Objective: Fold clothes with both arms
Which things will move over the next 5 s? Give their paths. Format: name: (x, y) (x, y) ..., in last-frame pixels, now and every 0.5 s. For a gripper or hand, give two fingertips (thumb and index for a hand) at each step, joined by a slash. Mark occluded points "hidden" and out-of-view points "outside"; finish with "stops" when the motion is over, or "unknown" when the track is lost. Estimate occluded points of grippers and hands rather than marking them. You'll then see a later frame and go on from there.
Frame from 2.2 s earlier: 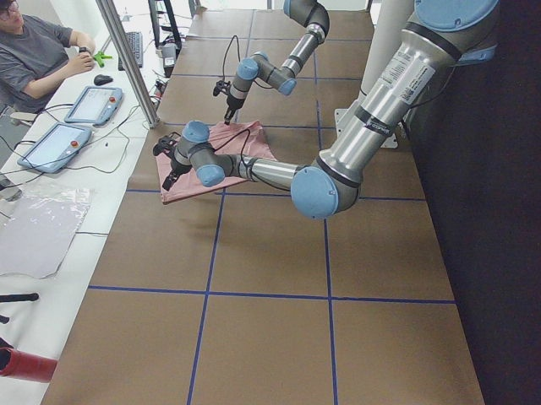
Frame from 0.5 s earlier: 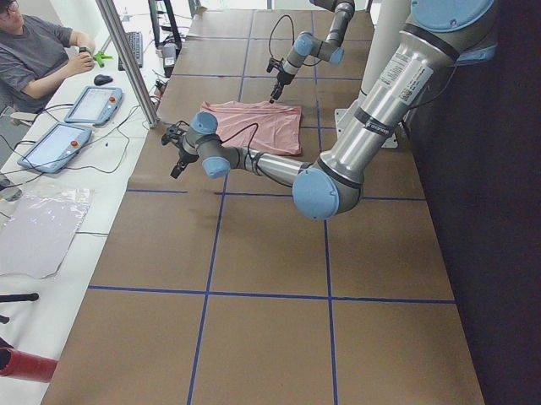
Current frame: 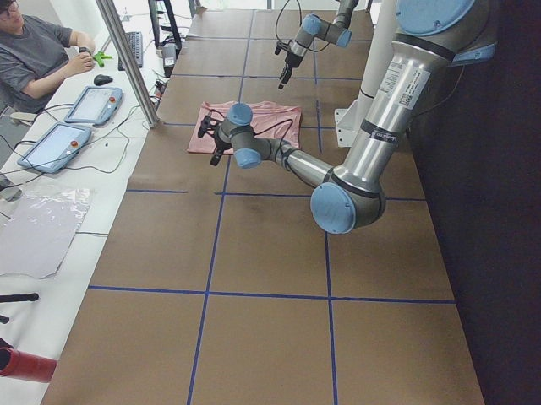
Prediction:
robot's left gripper: (218, 162)/(225, 144) (278, 147)/(279, 129) (296, 152)/(295, 137) (296, 155)/(295, 144) (296, 156)/(295, 146) (296, 151)/(296, 150) stops
robot's right gripper: (280, 89)/(282, 80) (282, 87)/(283, 79) (283, 88)/(284, 80) (283, 89)/(284, 81) (284, 89)/(284, 81) (284, 90)/(285, 82) (289, 98)/(292, 91) (291, 111)/(294, 103) (291, 113)/(294, 106) (290, 115)/(293, 108) (289, 120)/(293, 113)

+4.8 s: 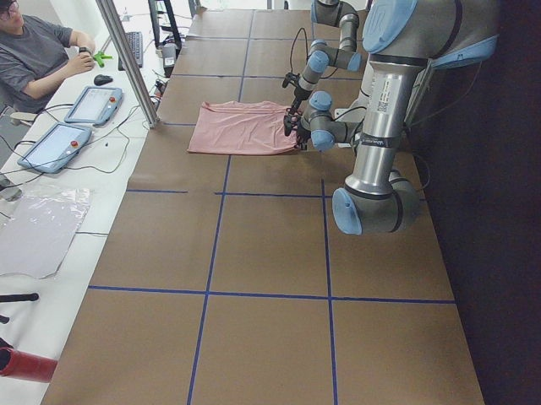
pink shirt: (246, 129) (246, 129) (246, 129) (246, 129) (246, 129) (246, 129) (246, 129) (246, 128) (248, 128) (256, 128) (263, 128)
robot's left gripper: (296, 148)/(296, 147) (296, 148)/(296, 147) (296, 148)/(296, 147) (296, 148)/(296, 148) (296, 148)/(296, 148) (296, 148)/(296, 148) (296, 148)/(296, 148) (296, 147)/(296, 147) (302, 129)/(302, 128) (316, 105)/(316, 105) (288, 114)/(288, 113)
robot's right gripper: (289, 119)/(293, 112) (289, 119)/(293, 112) (289, 117)/(293, 110) (290, 116)/(294, 109) (291, 117)/(294, 110) (292, 116)/(294, 112) (293, 115)/(293, 114) (293, 114)/(293, 114) (296, 100)/(296, 100) (306, 80)/(306, 80) (295, 85)/(295, 85)

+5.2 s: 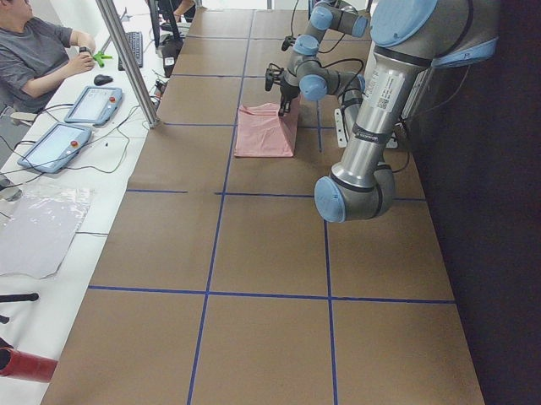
human hand on the right: (85, 50)/(89, 54) (71, 35)/(72, 37) (58, 21)/(55, 20) (45, 7)/(38, 3) (47, 4)/(41, 1) (46, 5)/(40, 1) (45, 7)/(38, 1) (43, 9)/(35, 1) stops
robot's left gripper: (273, 118)/(273, 117) (251, 133)/(251, 133) (244, 142)/(244, 142) (218, 149)/(222, 141) (213, 149)/(221, 135) (202, 150)/(216, 137) (186, 188)/(205, 172) (192, 246)/(206, 222) (229, 298)/(239, 268) (237, 304)/(244, 272) (236, 302)/(244, 270)
robot's right gripper: (286, 87)/(286, 87) (259, 101)/(259, 101) (249, 108)/(250, 107) (230, 106)/(234, 97) (229, 102)/(233, 90) (233, 68)/(234, 59) (242, 29)/(239, 20) (257, 13)/(257, 5) (269, 8)/(271, 1) (273, 9)/(275, 2) (273, 9)/(275, 2)

